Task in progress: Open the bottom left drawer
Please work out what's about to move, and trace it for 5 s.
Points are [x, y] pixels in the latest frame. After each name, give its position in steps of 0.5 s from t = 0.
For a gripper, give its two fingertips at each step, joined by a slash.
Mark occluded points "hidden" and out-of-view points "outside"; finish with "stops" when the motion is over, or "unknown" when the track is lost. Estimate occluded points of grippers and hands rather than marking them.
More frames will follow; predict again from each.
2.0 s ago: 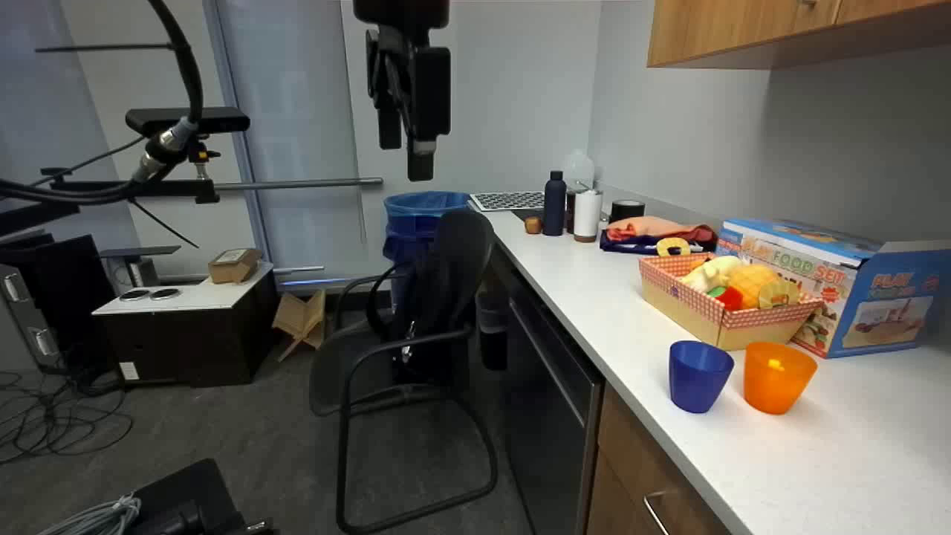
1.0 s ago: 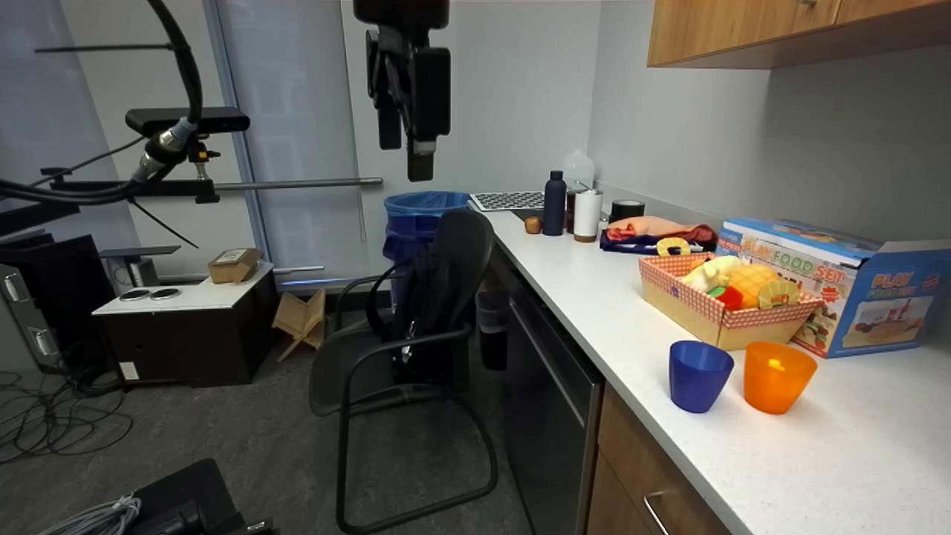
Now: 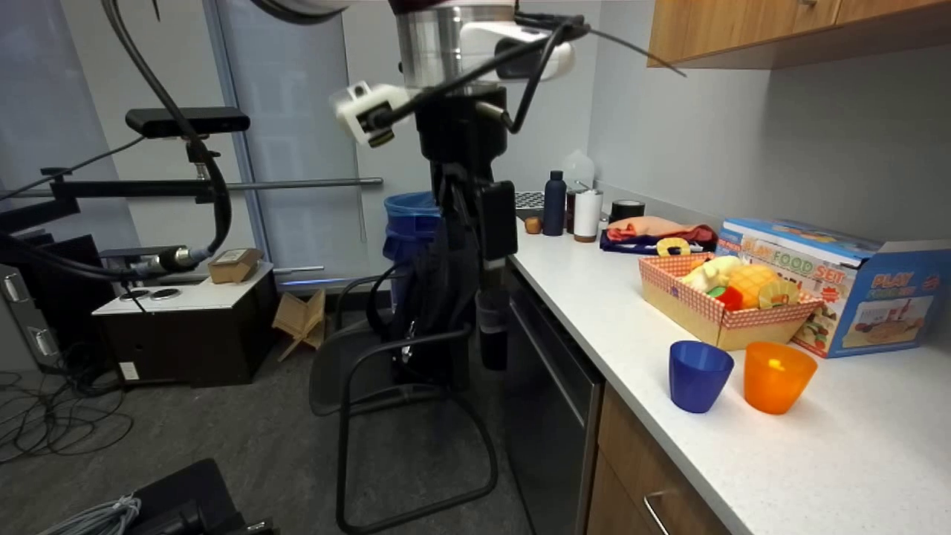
black robot gripper: [461, 254]/[492, 291] [512, 318]/[544, 360] [559, 385]/[591, 434] [572, 402]/[603, 451] [565, 419]/[593, 468] outside outside outside outside outside outside

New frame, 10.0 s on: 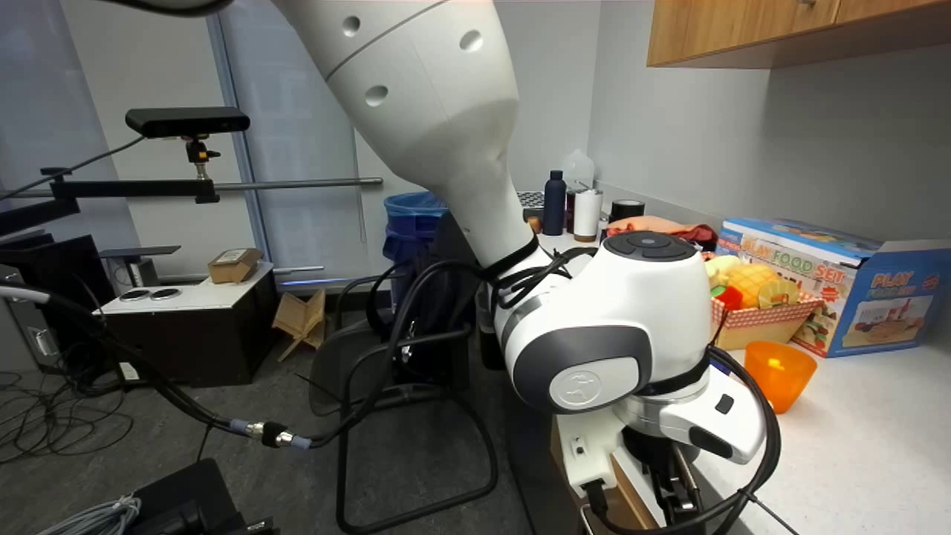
wooden drawer with white interior: [633, 487] [624, 487] [605, 487] [585, 487] [564, 487] [553, 487] stops
black robot gripper: outside outside outside outside outside outside outside outside [431, 510]/[429, 517] [434, 478]/[434, 485] [439, 457]/[439, 465]

